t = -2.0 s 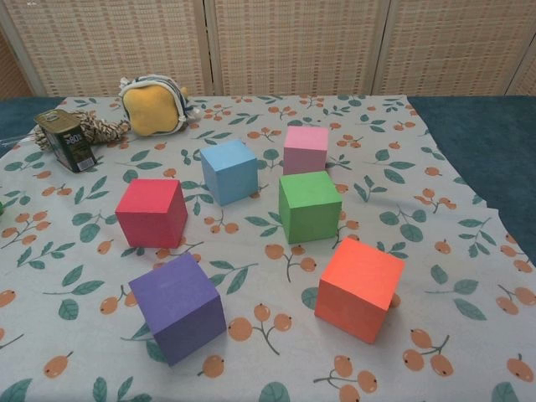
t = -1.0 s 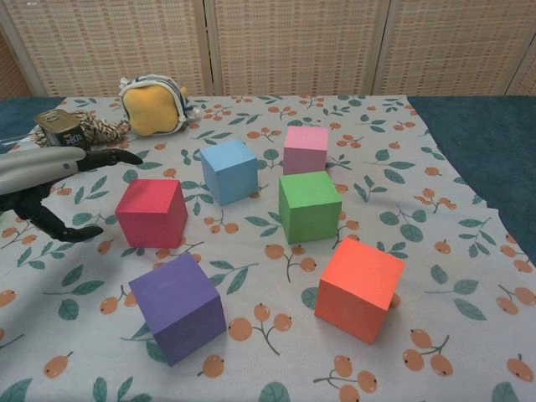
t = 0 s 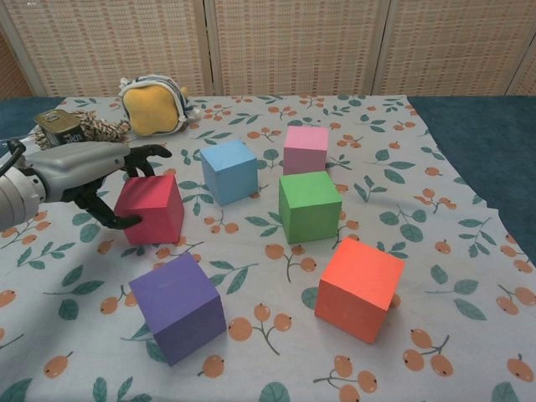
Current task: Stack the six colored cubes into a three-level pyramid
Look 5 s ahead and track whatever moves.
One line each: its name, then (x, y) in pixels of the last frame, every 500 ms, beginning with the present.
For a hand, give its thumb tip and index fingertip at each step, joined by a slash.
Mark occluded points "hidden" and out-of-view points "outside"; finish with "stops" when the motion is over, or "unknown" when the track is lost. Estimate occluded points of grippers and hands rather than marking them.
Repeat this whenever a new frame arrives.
red cube: (150, 209) (197, 197) (224, 203) (214, 209) (210, 209) (208, 210) stops
left robot hand: (141, 219)/(171, 156) (188, 207)/(218, 137) (216, 214)/(248, 147) (206, 220)/(238, 156) (200, 220)/(233, 156) (199, 221)/(234, 156) (186, 217)/(222, 152) (131, 186)/(167, 116) outside outside outside
right robot hand: outside outside outside outside outside outside outside outside (495, 182)/(446, 106) (396, 192)/(359, 126) (335, 211)/(307, 157)

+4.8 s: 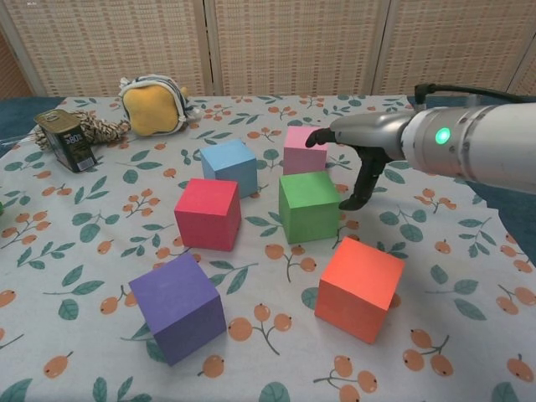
green cube: (309, 207) (310, 208) (296, 202) (271, 206) (258, 209) (257, 213) stops
orange cube: (358, 289) (358, 289) (358, 289) (358, 289) (358, 289) (358, 289) (358, 289) (358, 289) (358, 289) (358, 289) (356, 274)
right robot hand: (340, 206)/(307, 145) (328, 218)/(307, 174) (314, 213)/(297, 167) (287, 219)/(276, 172) (271, 221)/(265, 176) (271, 225)/(263, 179) (265, 224)/(255, 162) (297, 201)/(260, 128) (390, 252)/(296, 187) (408, 281)/(311, 226) (402, 277)/(329, 232)

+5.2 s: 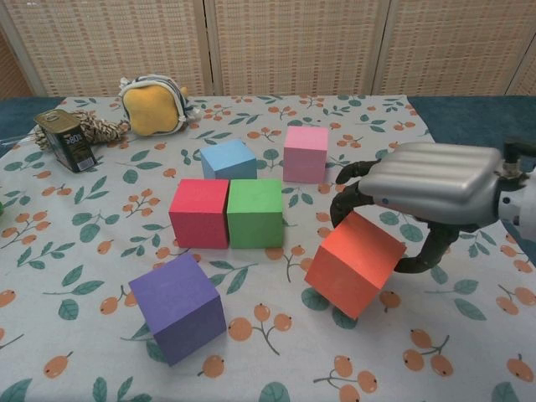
orange cube: (355, 264) (379, 201) (346, 193) (327, 199) (321, 205) (313, 209) stops
right robot hand: (394, 267)/(337, 225) (411, 214)/(383, 163) (370, 205)/(353, 159) (349, 209)/(336, 166) (341, 215)/(331, 172) (329, 220)/(325, 176) (326, 218)/(323, 174) (334, 205)/(324, 159) (366, 209)/(346, 167) (395, 237)/(365, 207) (381, 251)/(352, 220)

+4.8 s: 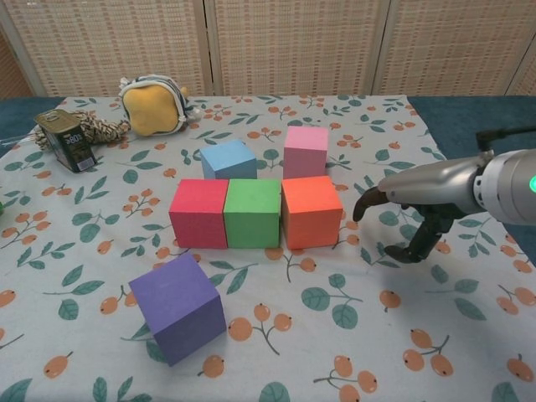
light blue cube: (229, 171) (229, 171) (229, 171) (229, 171) (229, 171) (229, 171) (229, 171) (229, 171) (227, 170) (225, 138) (232, 106)
right robot hand: (385, 250)/(356, 220) (375, 253)/(346, 221) (368, 256)/(339, 221) (375, 256)/(342, 218) (395, 243)/(353, 200) (393, 184)/(356, 134) (332, 146)/(301, 90) (264, 164)/(234, 112) (240, 178)/(220, 137) (237, 147)/(217, 107) (252, 113)/(220, 73)

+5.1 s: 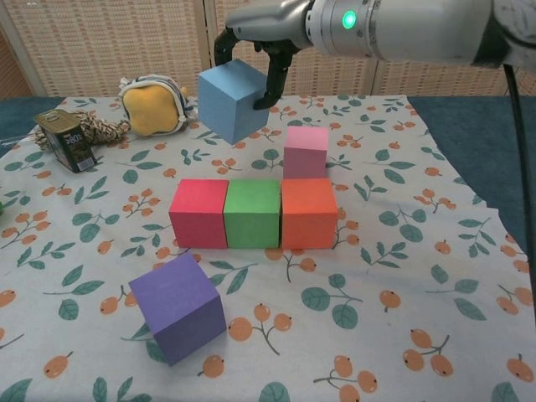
light blue cube: (234, 100) (231, 134) (234, 159) (232, 165) (226, 170) stops
pink cube: (306, 154) (306, 154) (306, 154) (306, 154) (306, 154) (306, 154) (306, 154) (306, 154) (306, 154) (306, 154) (302, 138)
right robot hand: (255, 106)/(221, 67) (260, 132)/(203, 113) (263, 155)/(205, 140) (261, 160)/(203, 147) (256, 161)/(192, 142) (281, 131)/(205, 73) (334, 115)/(268, 57) (359, 128)/(288, 86) (350, 147)/(277, 115) (334, 157)/(277, 138) (326, 140)/(281, 123)

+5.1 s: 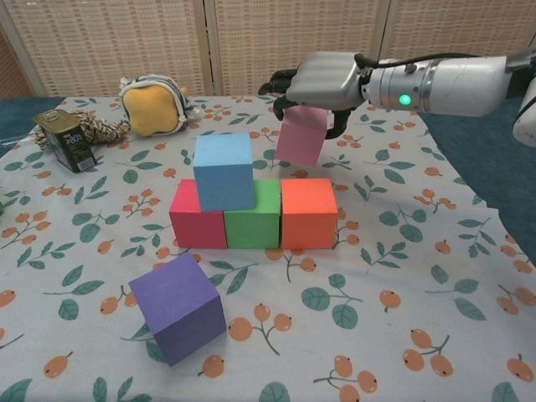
pink cube: (301, 134) (298, 115) (296, 142) (293, 160) (295, 163) (294, 165) (291, 166) (292, 168) (291, 172) (285, 172) (285, 172)
right robot hand: (325, 136)/(281, 119) (330, 116)/(274, 95) (330, 139)/(266, 123) (329, 155)/(261, 142) (330, 158)/(261, 147) (329, 161)/(260, 149) (327, 162)/(258, 151) (327, 163)/(259, 153) (324, 166)/(255, 150) (326, 146)/(251, 119) (310, 168)/(212, 121)

